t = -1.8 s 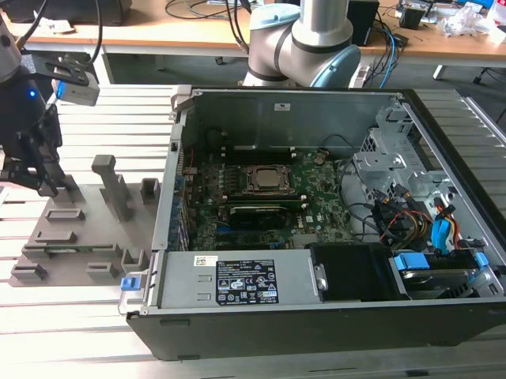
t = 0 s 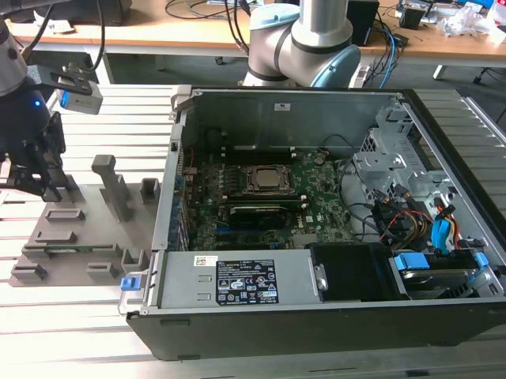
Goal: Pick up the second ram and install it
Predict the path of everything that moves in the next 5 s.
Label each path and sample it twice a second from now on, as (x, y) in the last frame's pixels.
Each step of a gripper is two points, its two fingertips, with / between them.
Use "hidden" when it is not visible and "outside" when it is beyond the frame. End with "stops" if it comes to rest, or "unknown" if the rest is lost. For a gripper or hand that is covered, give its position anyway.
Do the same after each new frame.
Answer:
gripper: (62, 197)/(57, 212) (63, 200)/(57, 215) (63, 207)/(58, 222) (65, 211)/(60, 226) (65, 216)/(60, 231) (65, 219)/(60, 234) (66, 224)/(60, 240) (68, 232)/(63, 248) (69, 236)/(64, 251) (70, 239)/(65, 254) (71, 241)/(67, 256)

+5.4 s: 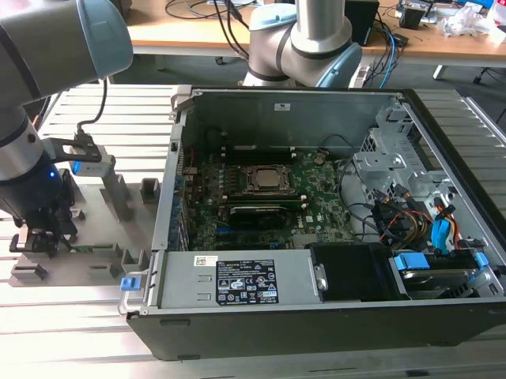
gripper: (73, 245)/(69, 260) (77, 249)/(72, 264) (78, 252)/(74, 267) (79, 252)/(75, 267) (77, 259)/(76, 260) (77, 259)/(77, 261) (77, 259)/(77, 261) (76, 258)/(76, 260) (74, 255)/(73, 257) (72, 252)/(71, 254) (70, 249)/(69, 251)

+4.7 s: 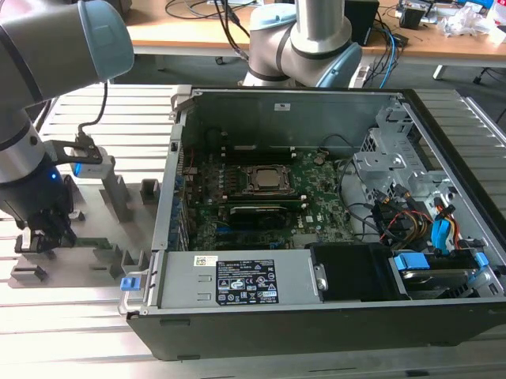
green RAM stick: (64, 242) (62, 240) (60, 237) (58, 234) (56, 232) (53, 228) (50, 224) (47, 220) (44, 215) (41, 211) (37, 206)
gripper: (71, 251)/(71, 253) (69, 248)/(68, 250) (68, 247)/(67, 249) (66, 245)/(66, 247) (64, 242)/(63, 244) (61, 239)/(61, 241) (58, 234)/(57, 236) (54, 229)/(53, 231) (51, 226)/(51, 228) (49, 223)/(48, 225) (46, 219)/(46, 221)

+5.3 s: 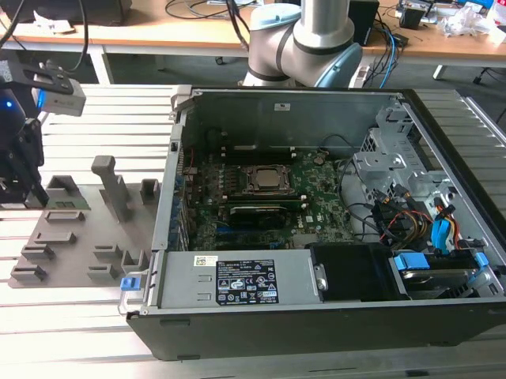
green RAM stick: (34, 203) (31, 198) (26, 191) (20, 183) (15, 177) (11, 171) (7, 165) (16, 163) (34, 162) (53, 162) (71, 162)
gripper: (44, 216)/(43, 218) (40, 211)/(39, 213) (33, 202)/(32, 204) (30, 198)/(29, 200) (27, 194)/(26, 196) (23, 189)/(22, 191) (16, 180)/(15, 182) (19, 179)/(18, 182) (46, 179)/(45, 181) (63, 178)/(62, 180) (86, 177)/(85, 180)

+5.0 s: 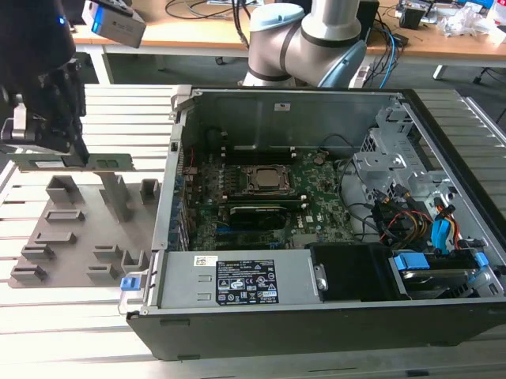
green RAM stick: (71, 162) (98, 162) (117, 162) (132, 161) (147, 161) (162, 161) (178, 161) (193, 160) (210, 160) (228, 157) (243, 146)
gripper: (86, 177)/(85, 180) (110, 177)/(110, 179) (130, 176)/(130, 178) (142, 176)/(142, 178) (153, 176)/(153, 178) (165, 175)/(165, 177) (187, 174)/(187, 176) (198, 174)/(198, 176) (219, 173)/(219, 175) (237, 169)/(237, 172) (253, 154)/(254, 156)

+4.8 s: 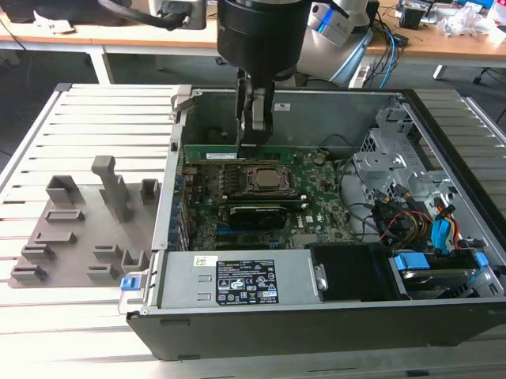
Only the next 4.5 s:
green RAM stick: (239, 155) (249, 134) (256, 120) (259, 115) (260, 117) (261, 122) (262, 130) (262, 130) (262, 131) (261, 138)
gripper: (247, 162)/(247, 164) (256, 141)/(256, 143) (256, 127)/(256, 128) (259, 124)/(259, 126) (260, 126)/(260, 127) (262, 131)/(262, 133) (263, 139)/(263, 141) (263, 139)/(263, 141) (263, 140)/(263, 141) (262, 145)/(263, 147)

